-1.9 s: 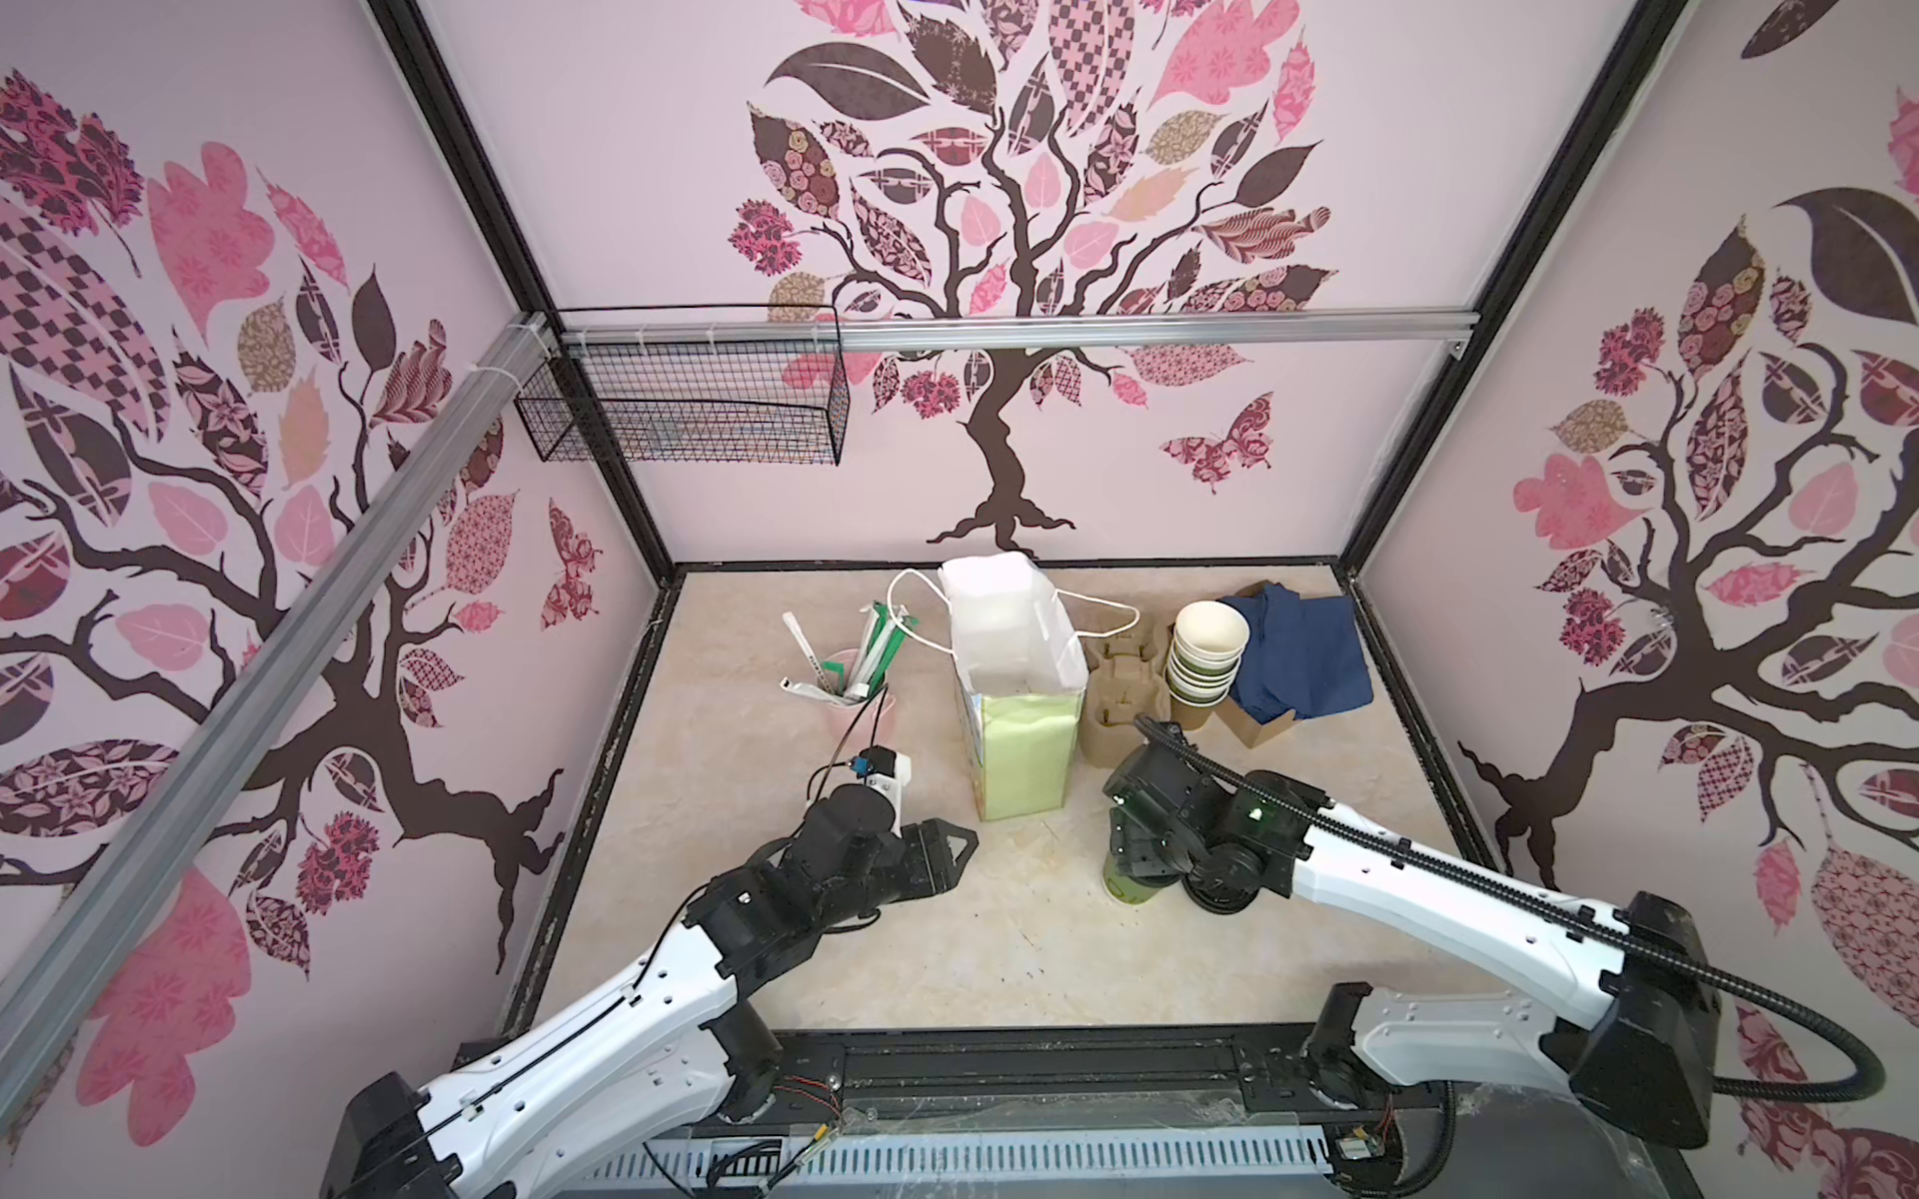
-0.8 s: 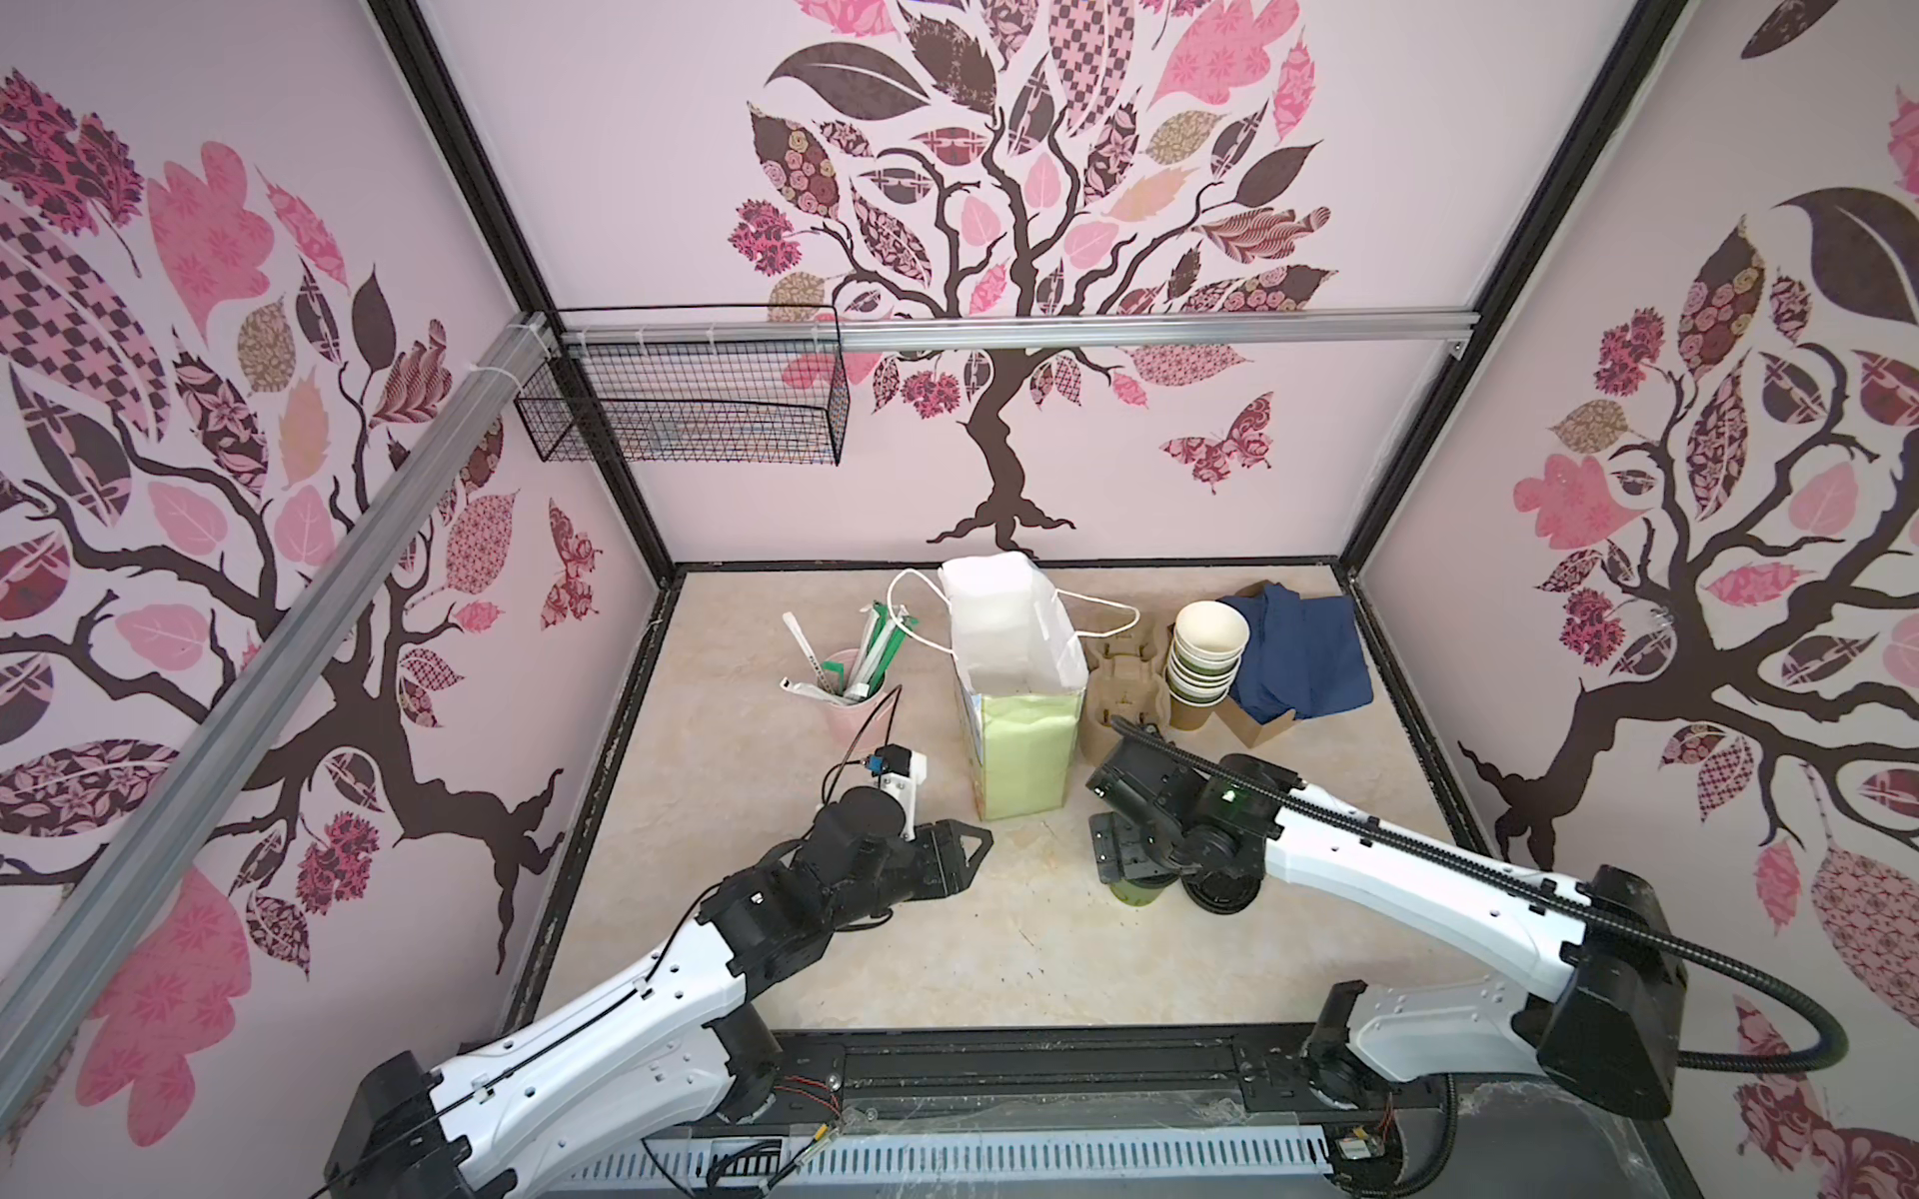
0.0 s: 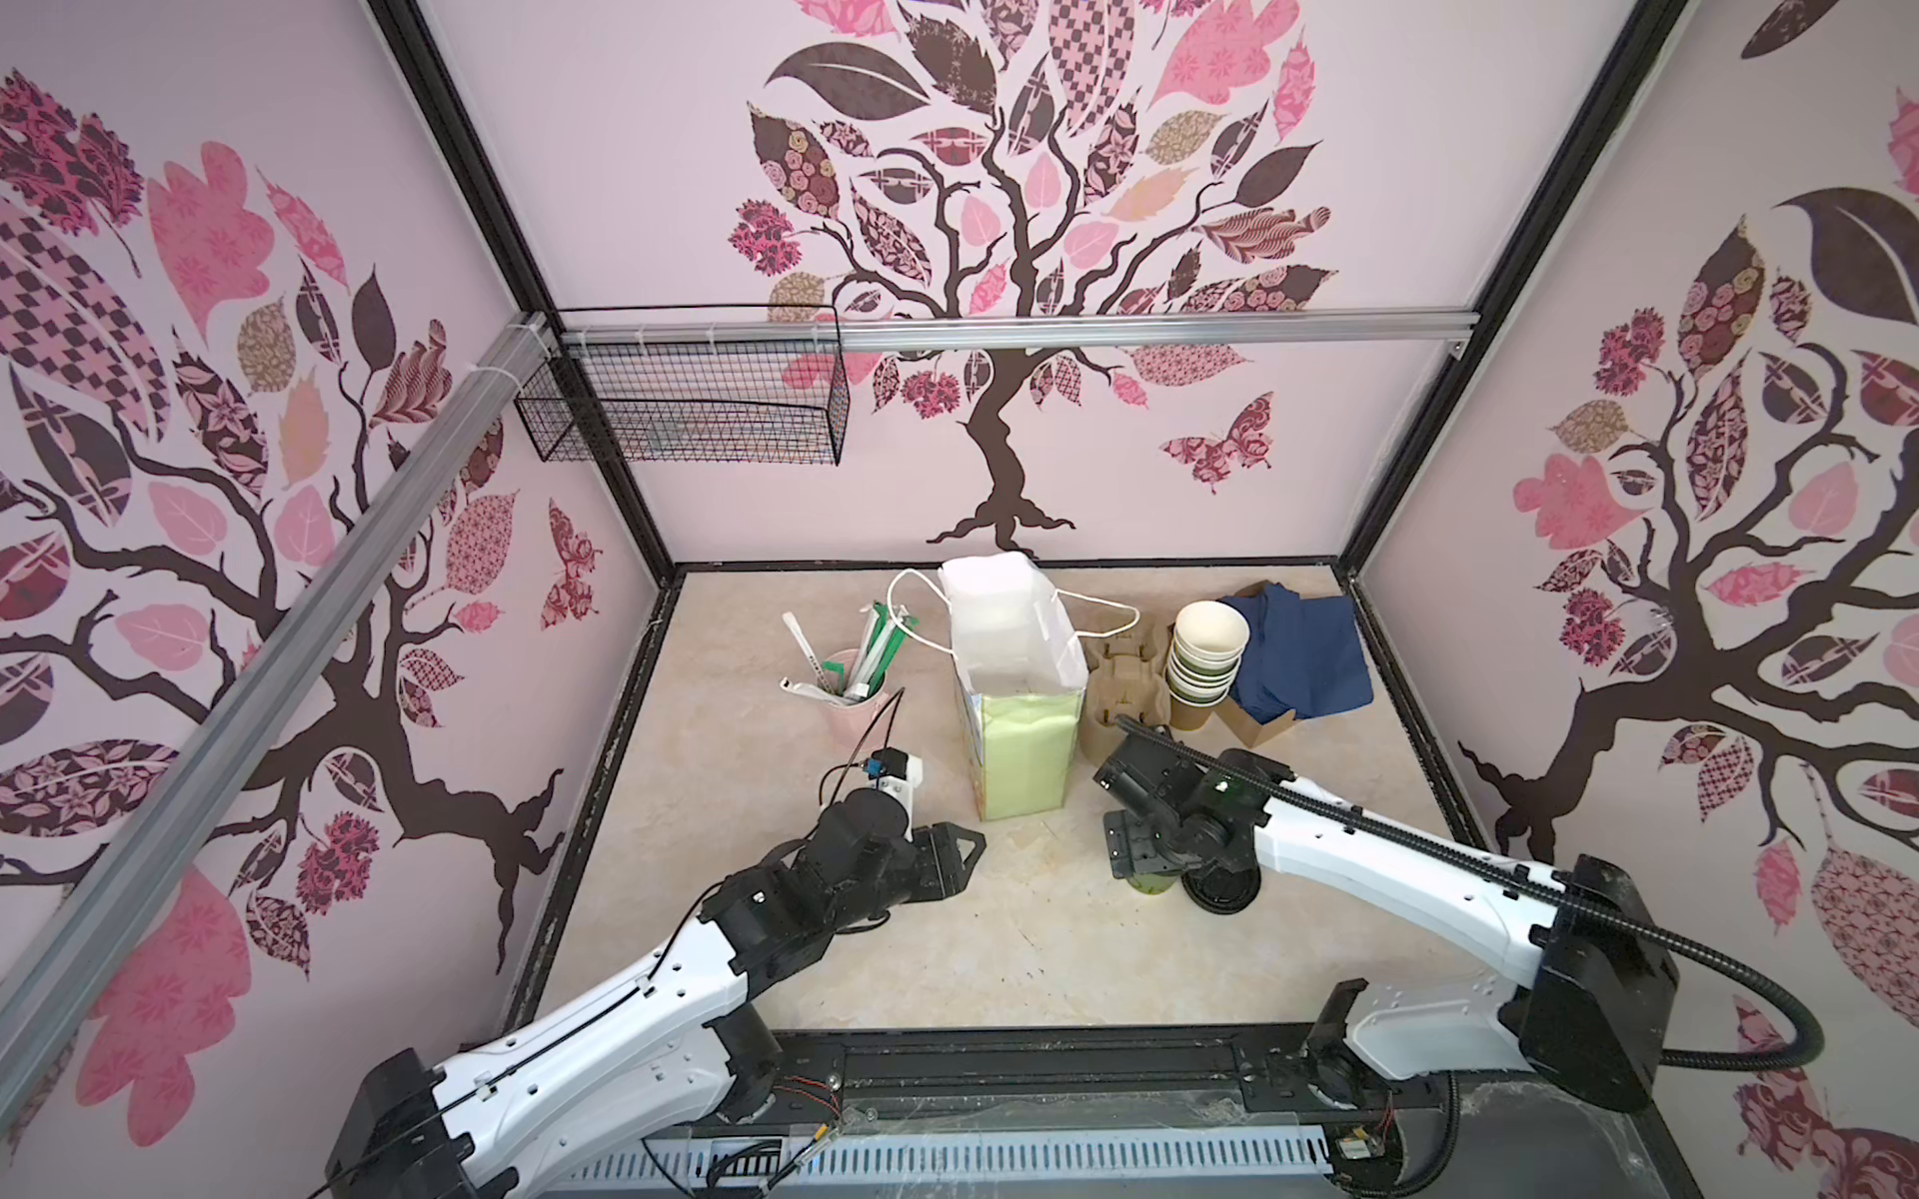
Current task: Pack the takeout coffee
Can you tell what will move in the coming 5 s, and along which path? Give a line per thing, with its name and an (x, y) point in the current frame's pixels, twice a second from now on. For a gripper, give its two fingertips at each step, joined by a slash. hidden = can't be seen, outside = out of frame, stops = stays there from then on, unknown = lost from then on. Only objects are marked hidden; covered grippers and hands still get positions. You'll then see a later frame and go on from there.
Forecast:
paper gift bag: (1016, 689) (1016, 689) (1016, 689) (1016, 689) (1016, 689) (1016, 689) (1016, 689) (1016, 689) (1018, 689) (1000, 719) (973, 760)
robot's left gripper: (952, 848)/(984, 844) (939, 844)/(971, 839) (932, 844)/(964, 838) (927, 844)/(959, 837) (912, 837)/(946, 828) (902, 703)/(961, 681) (917, 620)/(964, 606) (926, 611)/(974, 606) (944, 629)/(960, 628) (942, 643)/(943, 642) (902, 718)/(904, 718)
robot's right gripper: (1123, 847)/(1201, 837) (1156, 829)/(1234, 823) (1144, 822)/(1222, 817) (1144, 806)/(1223, 801) (1144, 753)/(1223, 753) (1151, 666)/(1226, 684) (1192, 652)/(1269, 675) (1203, 665)/(1281, 689) (1214, 670)/(1292, 696) (1206, 668)/(1286, 691) (1139, 638)/(1209, 648)

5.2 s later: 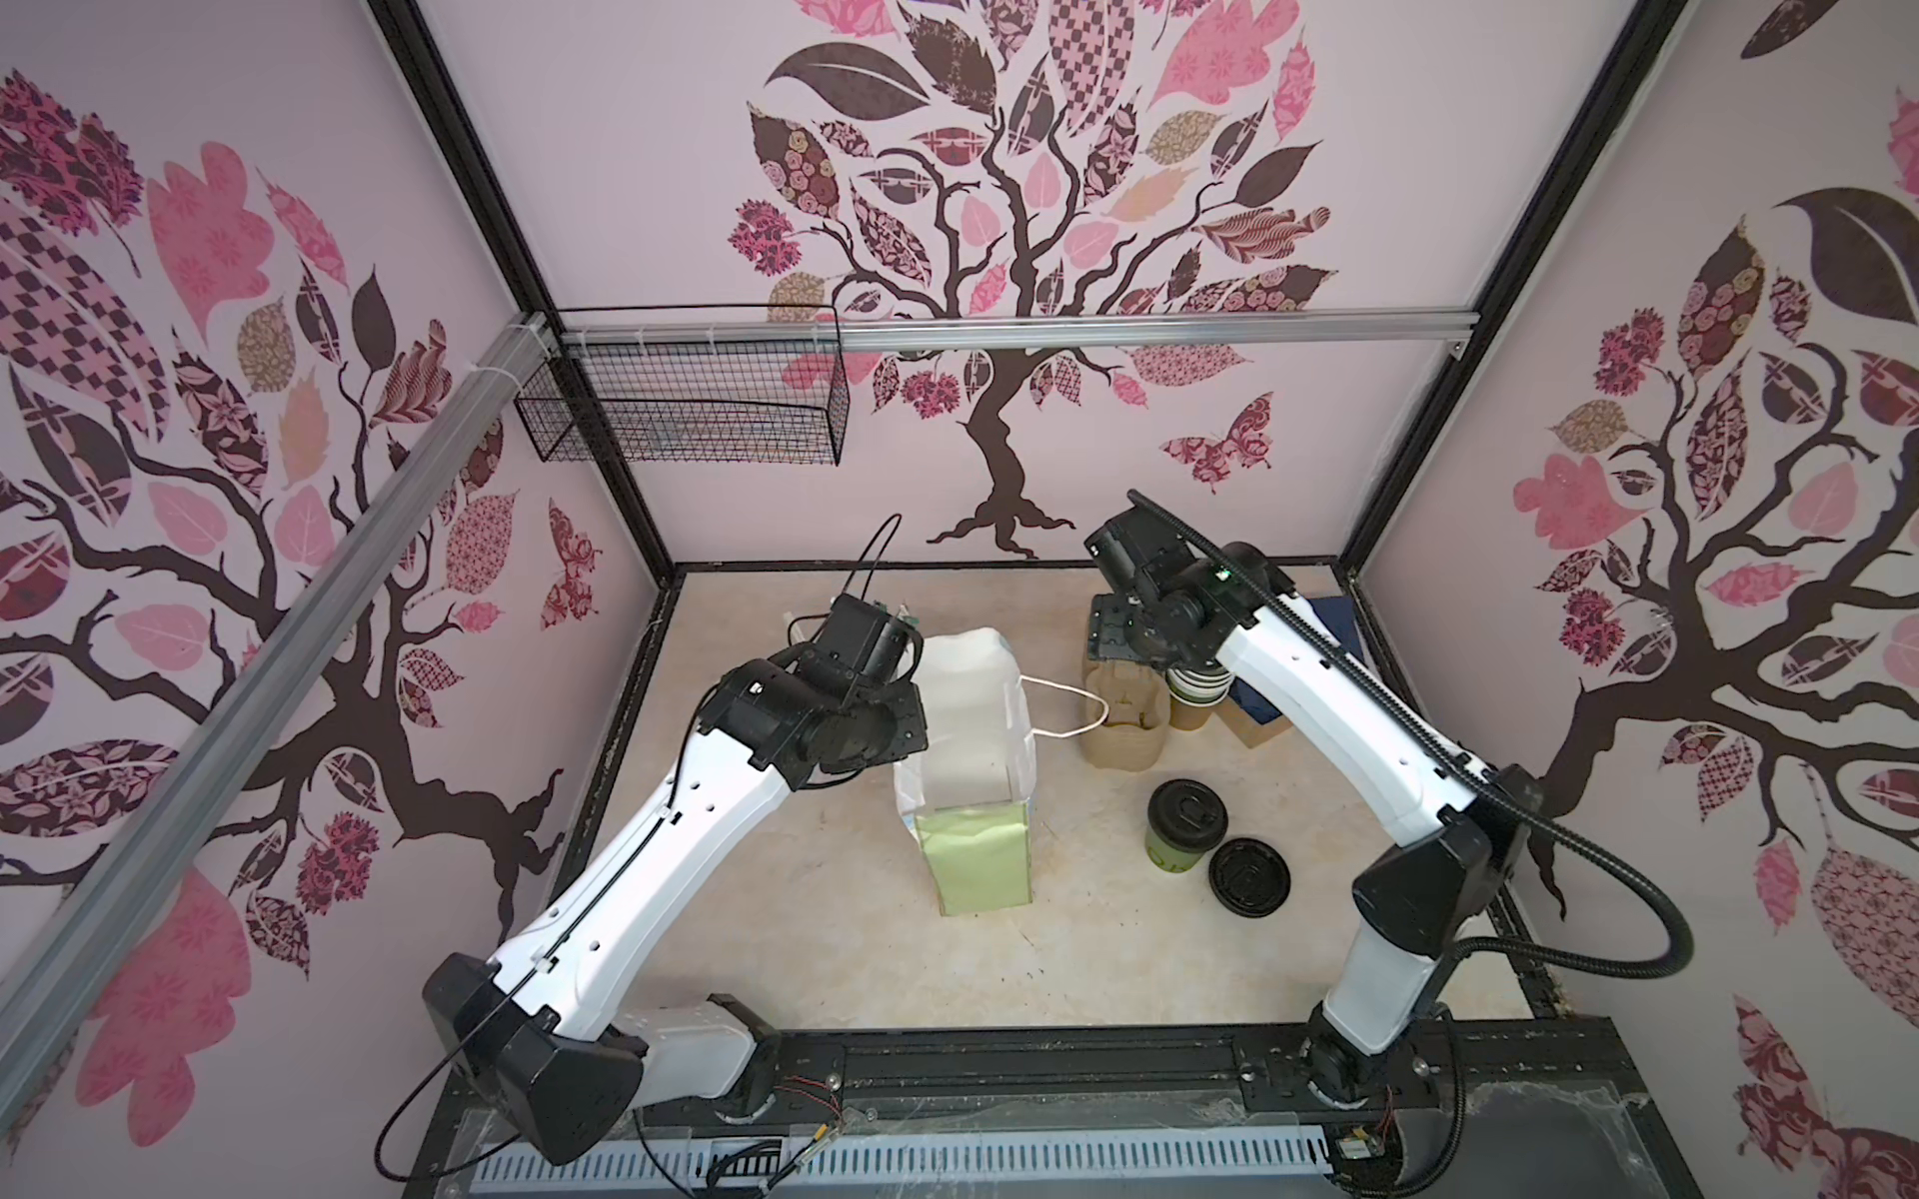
brown pulp cup carrier: (1124, 677) (1124, 677) (1124, 677) (1124, 677) (1124, 677) (1126, 674) (1130, 664) (1135, 636) (1144, 601) (1101, 617) (1045, 646)
robot's left gripper: (901, 732)/(903, 731) (901, 734)/(917, 728) (904, 731)/(921, 725) (905, 730)/(921, 724) (905, 730)/(921, 724) (903, 731)/(922, 723) (898, 733)/(928, 721) (892, 733)/(932, 717) (876, 708)/(933, 689) (795, 723)/(863, 690) (810, 748)/(873, 717)
robot's right gripper: (1106, 635)/(1169, 642) (1109, 653)/(1155, 655) (1107, 661)/(1148, 661) (1114, 661)/(1150, 661) (1113, 664)/(1141, 665) (1116, 653)/(1139, 655) (1119, 650)/(1142, 651) (1124, 628)/(1148, 630) (1131, 595)/(1156, 598) (1094, 592)/(1121, 593) (1043, 615)/(1069, 618)

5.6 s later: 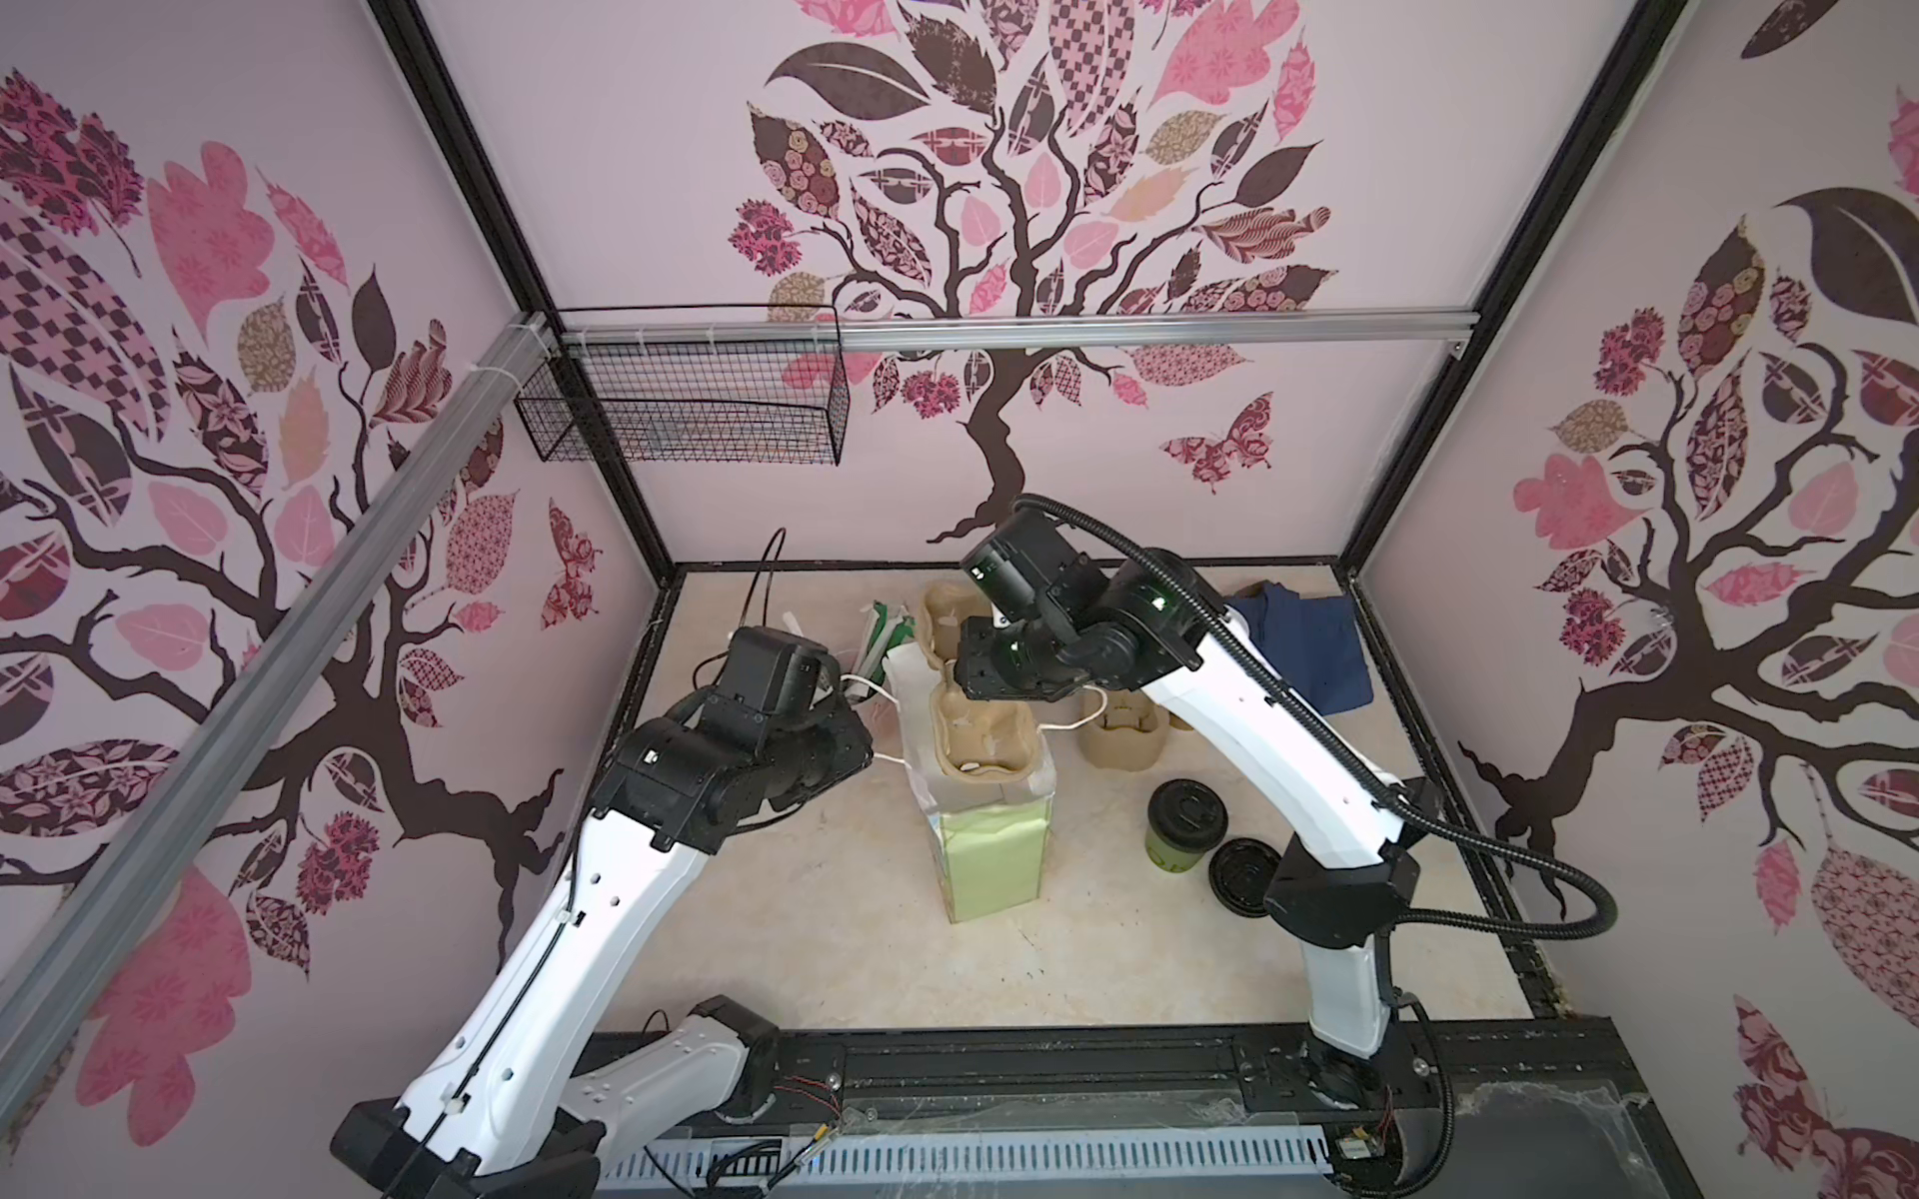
brown pulp cup carrier: (978, 680) (982, 710) (977, 708) (969, 698) (965, 694) (966, 690) (983, 701) (976, 699) (961, 691) (965, 725) (971, 740)
robot's right gripper: (957, 674)/(985, 674) (958, 717)/(985, 714) (948, 713)/(976, 710) (945, 692)/(972, 691) (936, 690)/(963, 689) (948, 676)/(975, 677) (962, 690)/(990, 689) (955, 702)/(983, 699) (941, 686)/(969, 684) (942, 713)/(969, 708) (945, 728)/(972, 723)

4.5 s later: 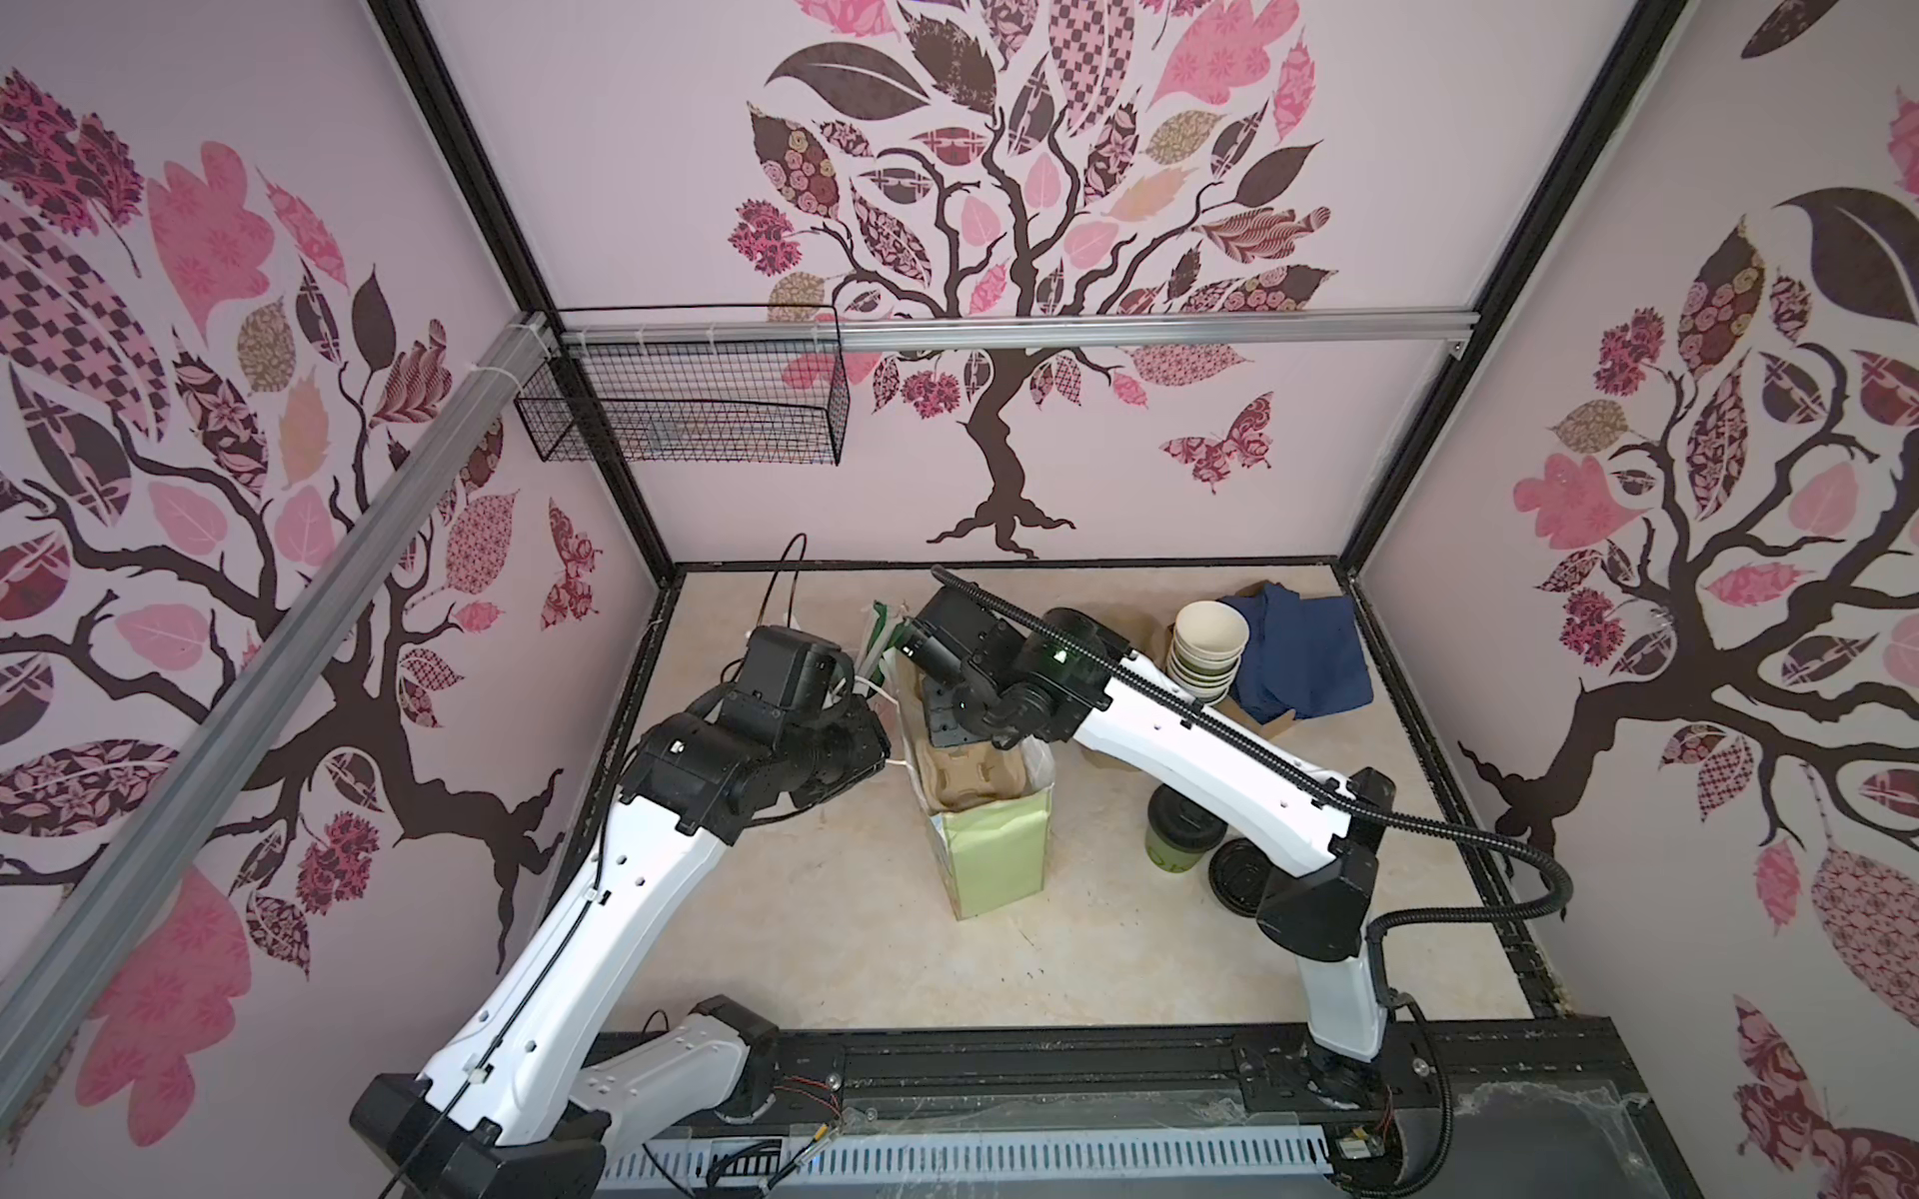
brown pulp cup carrier: (965, 725) (971, 740) (980, 755) (981, 764) (982, 773) (983, 782) (983, 801) (983, 809) (983, 796) (983, 789) (969, 816)
robot's left gripper: (877, 749)/(888, 743) (877, 749)/(888, 743) (877, 749)/(888, 743) (878, 749)/(889, 742) (881, 743)/(892, 737) (879, 751)/(887, 746) (871, 761)/(878, 756) (871, 758)/(878, 754) (873, 757)/(879, 754) (898, 727)/(900, 726) (907, 717)/(908, 717)
robot's right gripper: (942, 713)/(969, 708) (945, 728)/(973, 723) (955, 739)/(983, 734) (955, 751)/(982, 746) (956, 760)/(982, 754) (956, 794)/(982, 787) (962, 827)/(986, 820) (950, 834)/(992, 821) (921, 800)/(981, 784) (926, 786)/(977, 774) (933, 787)/(967, 777)

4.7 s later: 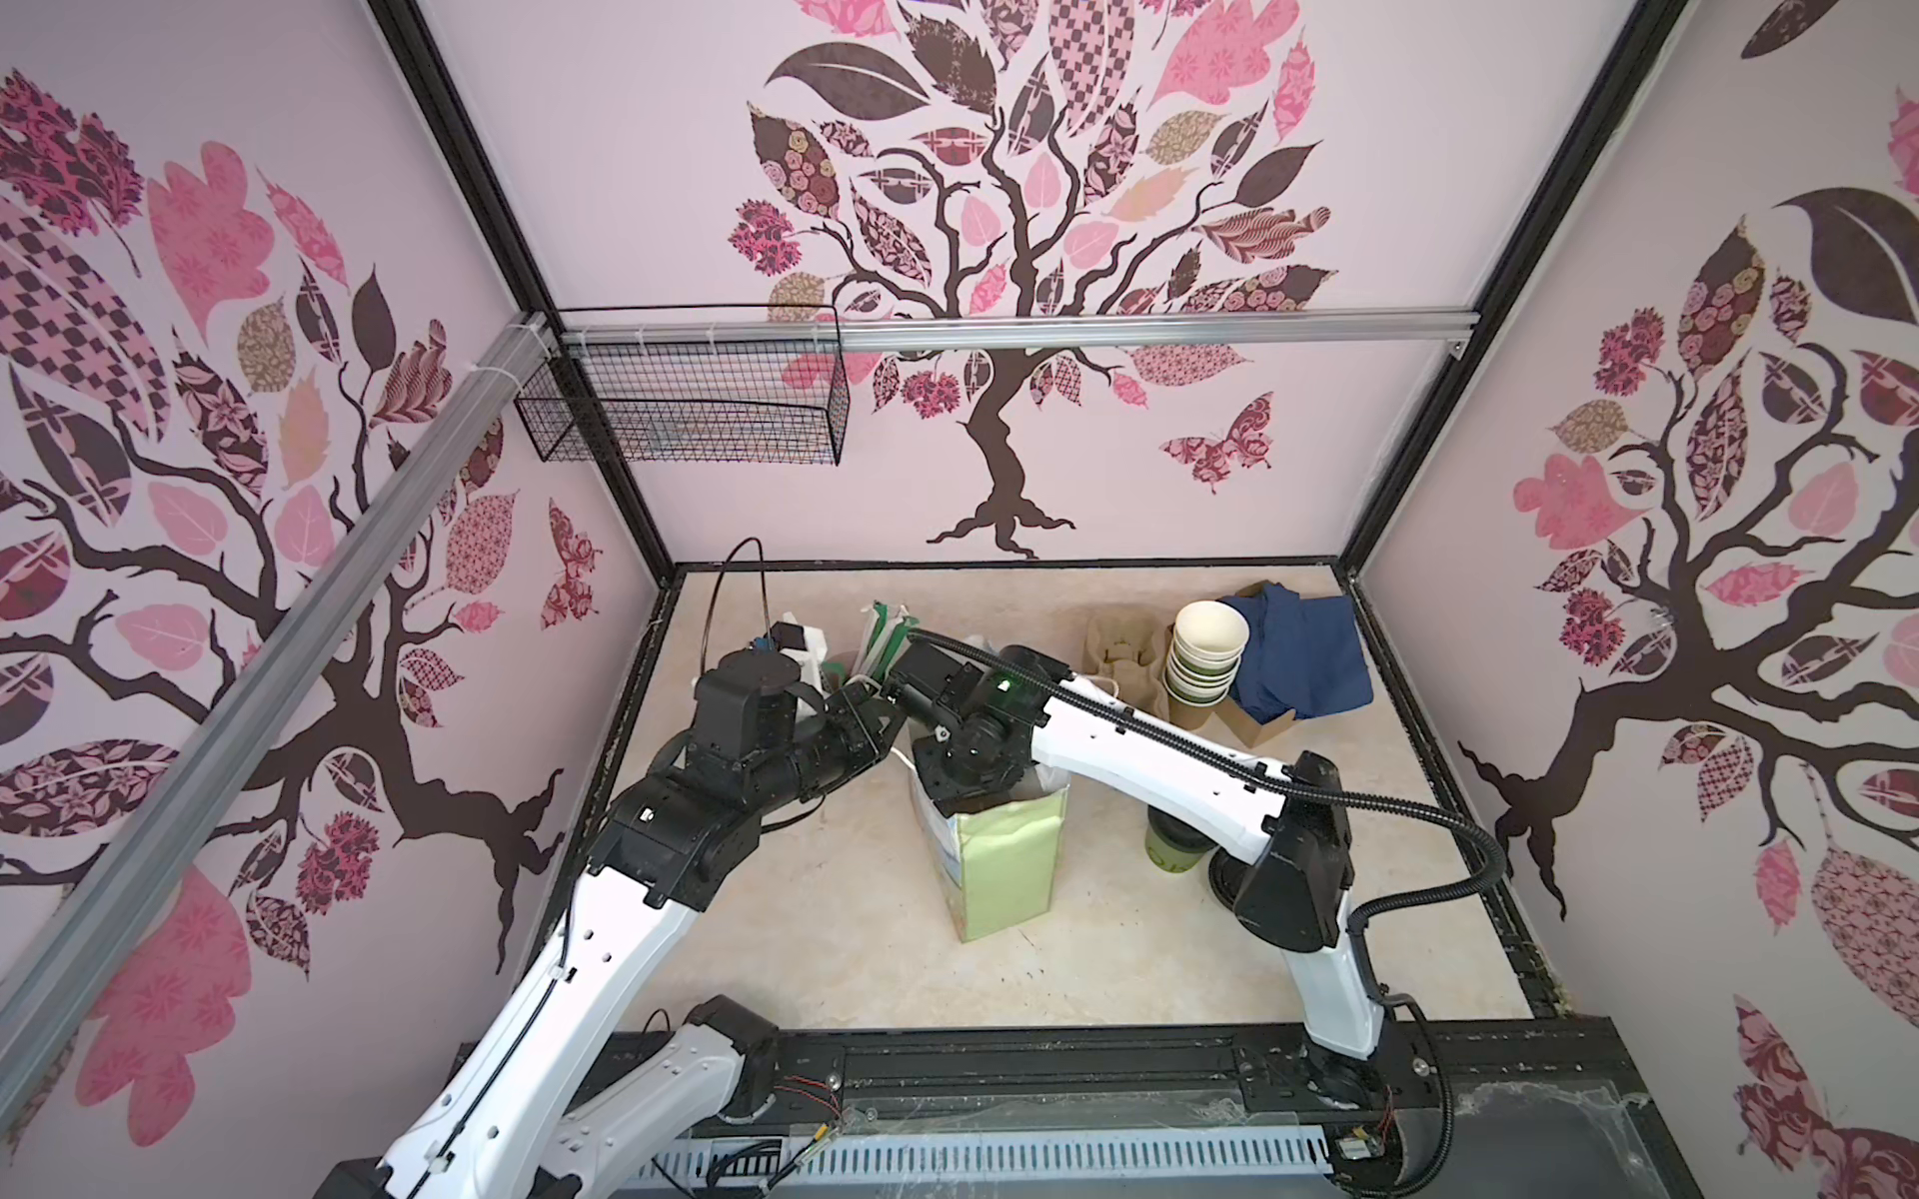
paper gift bag: (987, 794) (965, 812) (932, 815) (939, 813) (956, 810) (950, 809) (950, 808) (950, 807) (966, 788) (994, 739) (996, 726)
brown pulp cup carrier: (983, 803) (959, 824) (948, 836) (949, 835) (955, 833) (950, 833) (950, 833) (950, 833) (963, 815) (995, 764) (991, 748)
robot's left gripper: (904, 712)/(906, 711) (903, 733)/(904, 732) (868, 752)/(897, 730) (847, 774)/(892, 740) (832, 745)/(875, 711) (823, 769)/(885, 726) (839, 775)/(901, 739) (868, 774)/(888, 762) (887, 757)/(889, 756) (938, 721)/(939, 721) (939, 708)/(941, 708)
robot's right gripper: (932, 789)/(969, 779) (914, 742)/(953, 733) (950, 729)/(1008, 714) (960, 748)/(995, 737) (976, 739)/(983, 737) (950, 707)/(1001, 699) (970, 732)/(1035, 717) (992, 739)/(1002, 736) (991, 733)/(992, 733) (1048, 707)/(1049, 707) (1055, 698)/(1055, 697)

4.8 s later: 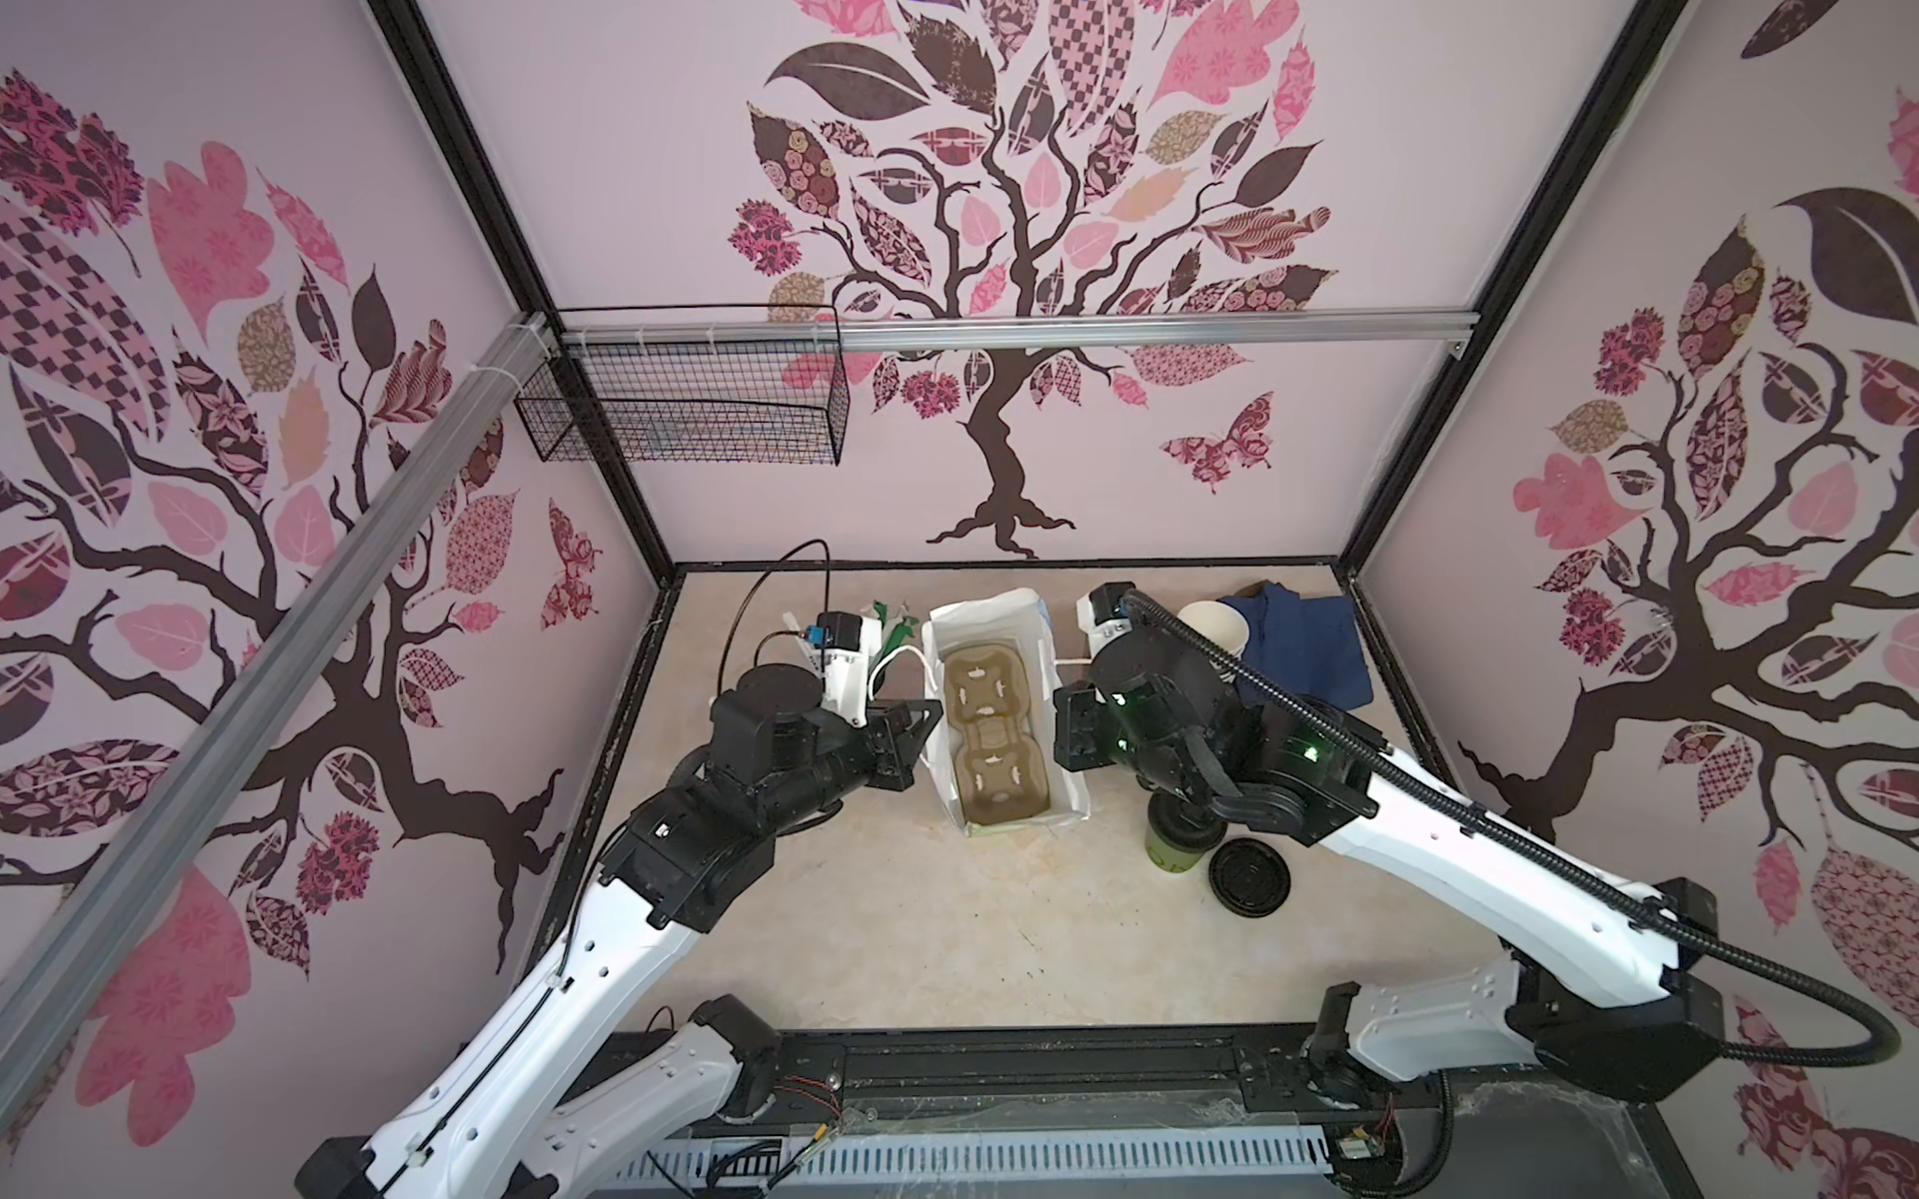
paper gift bag: (998, 713) (990, 751) (982, 789) (985, 798) (991, 803) (995, 806) (993, 806) (993, 806) (990, 793) (991, 778) (991, 776)
brown pulp cup carrier: (993, 734) (987, 775) (981, 816) stops
robot's left gripper: (940, 709)/(941, 709) (933, 730)/(935, 730) (917, 756)/(918, 755) (898, 784)/(923, 756) (812, 759)/(877, 724) (874, 655)/(938, 690) (931, 629)/(968, 667) (943, 663)/(958, 679) (932, 663)/(933, 664) (902, 678)/(904, 679) (886, 695)/(888, 694)
robot's right gripper: (1055, 696)/(1055, 696) (1037, 725)/(1038, 725) (1019, 719)/(1019, 719) (968, 699)/(1022, 691) (1076, 788)/(1145, 788) (1089, 799)/(1156, 808) (1105, 784)/(1173, 795) (1118, 779)/(1187, 790) (1128, 764)/(1199, 774) (1117, 727)/(1190, 733) (1114, 721)/(1186, 727)

